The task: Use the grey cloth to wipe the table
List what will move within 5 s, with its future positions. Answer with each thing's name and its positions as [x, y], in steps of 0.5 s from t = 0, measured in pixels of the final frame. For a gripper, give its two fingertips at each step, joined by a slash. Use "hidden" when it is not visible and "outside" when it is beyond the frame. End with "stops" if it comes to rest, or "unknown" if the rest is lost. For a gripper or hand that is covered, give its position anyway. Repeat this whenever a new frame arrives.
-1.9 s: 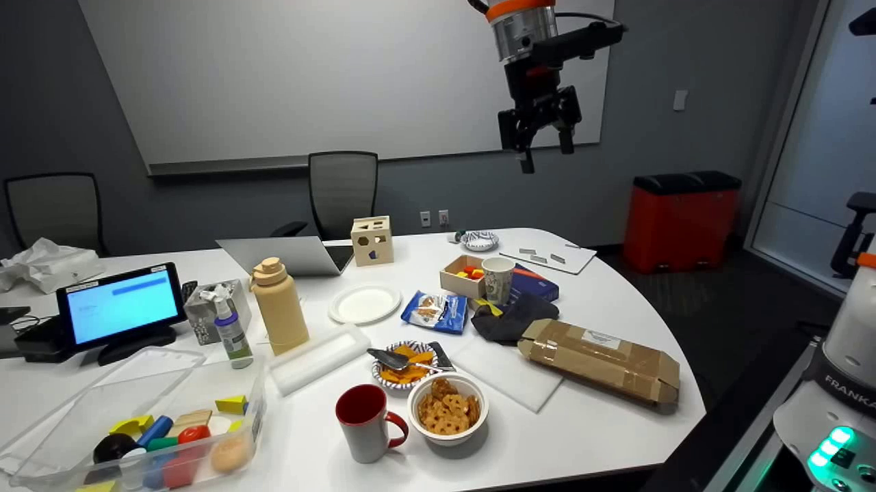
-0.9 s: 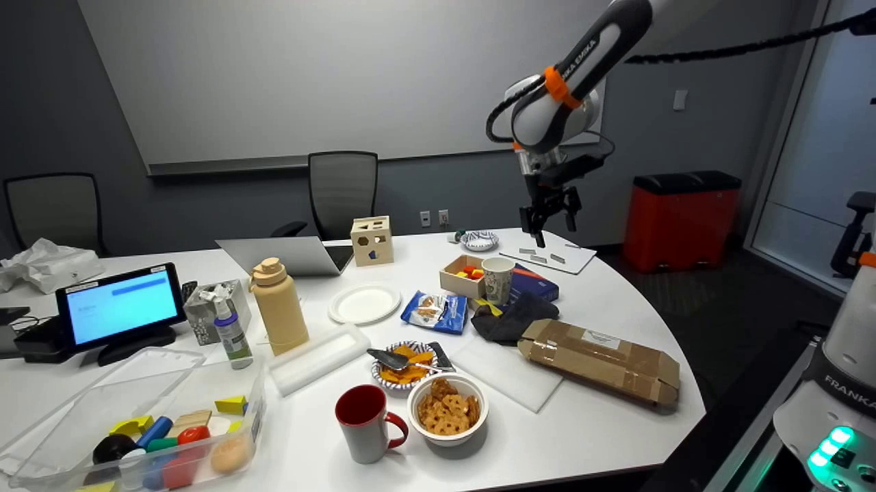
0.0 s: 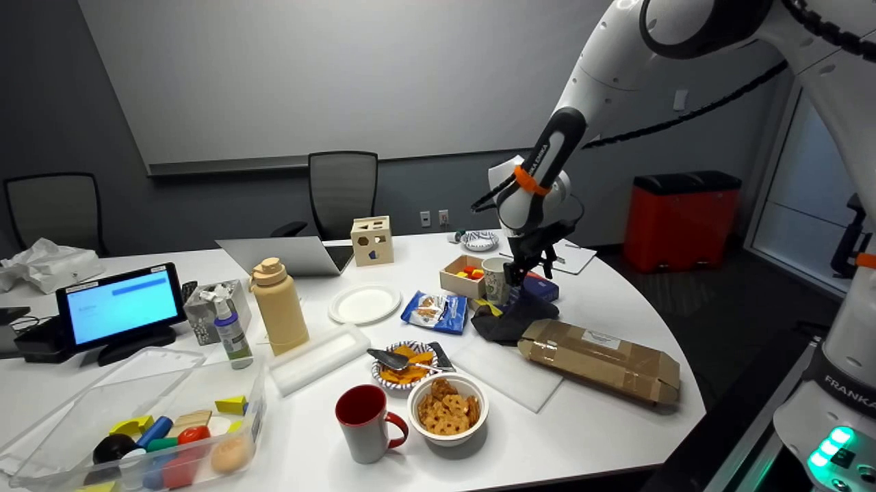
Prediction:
dark grey cloth: [515, 318] [515, 318] [515, 318] [518, 314] [521, 321] [526, 345] [537, 376] [537, 390] [545, 398] [553, 405] [545, 395]
gripper: [548, 278]/[525, 294] [535, 294]/[514, 311] [528, 304]/[519, 311] [525, 299]/[524, 300] [520, 292]/[518, 293] [529, 320]/[527, 321] [538, 333]/[537, 334] [543, 371]/[542, 372] [562, 412]/[560, 414] [579, 413]/[577, 414] [573, 405]/[571, 406]

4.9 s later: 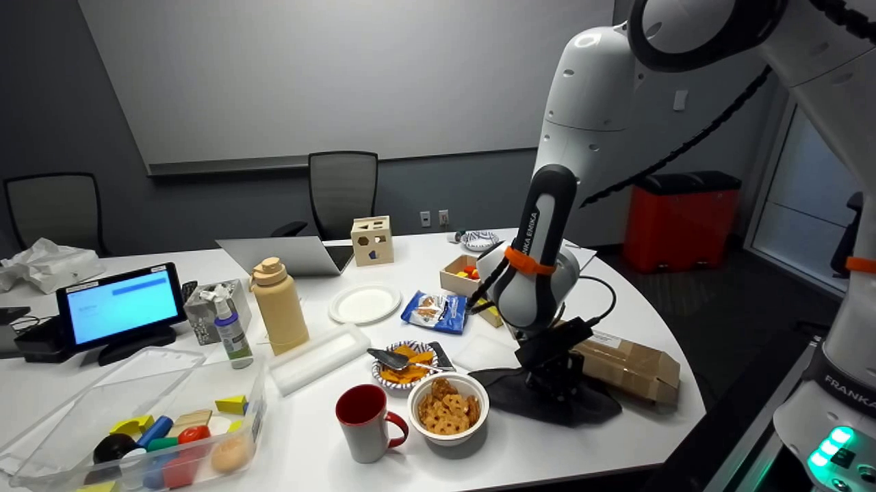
dark grey cloth: [547, 396] [531, 388] [528, 409] [535, 404] [527, 386] [511, 378] [521, 403] [534, 408] [538, 391] [512, 372] [527, 406]
white cutting board: [508, 373] [498, 362] [490, 362] [497, 360] [496, 353] [486, 345] [483, 345] [486, 344] [487, 342] [478, 333] [475, 332]
gripper: [574, 405]/[572, 406] [550, 400]/[548, 400] [531, 424]/[529, 425] [546, 421]/[544, 422] [545, 399]/[543, 399] [524, 388]/[522, 388] [521, 418]/[519, 418] [551, 437]/[549, 438] [552, 407]/[550, 407] [523, 388]/[521, 388] [526, 422]/[524, 422]

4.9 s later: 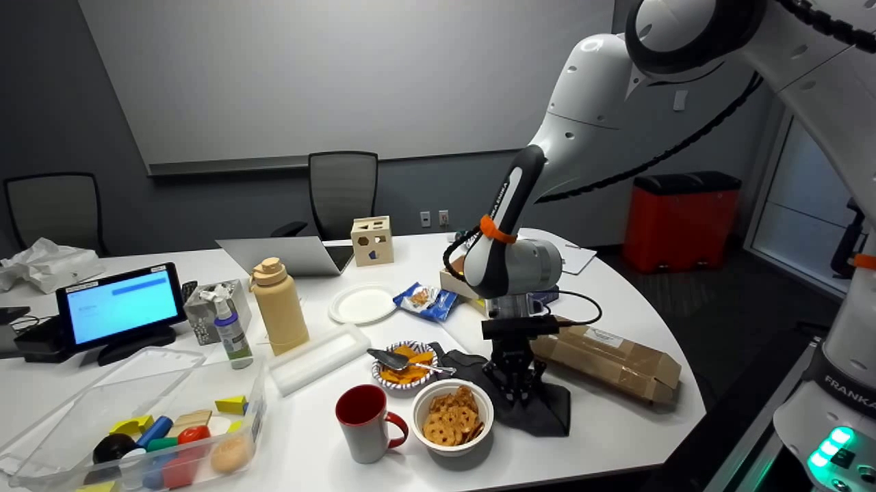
dark grey cloth: [517, 396] [550, 429] [546, 414] [531, 402] [518, 392] [524, 402] [528, 408] [517, 394] [505, 381] [505, 350] [521, 310]
white bowl of pretzels: [453, 420] [460, 424] [461, 425] [461, 425] [462, 425] [464, 428] stops
gripper: [520, 411]/[518, 411] [562, 444]/[560, 445] [566, 422]/[564, 423] [550, 401]/[548, 401] [526, 405]/[524, 405] [544, 428]/[542, 428] [550, 410]/[548, 411] [526, 383]/[524, 383] [504, 346]/[502, 346] [507, 306]/[505, 306] [523, 267]/[521, 267]

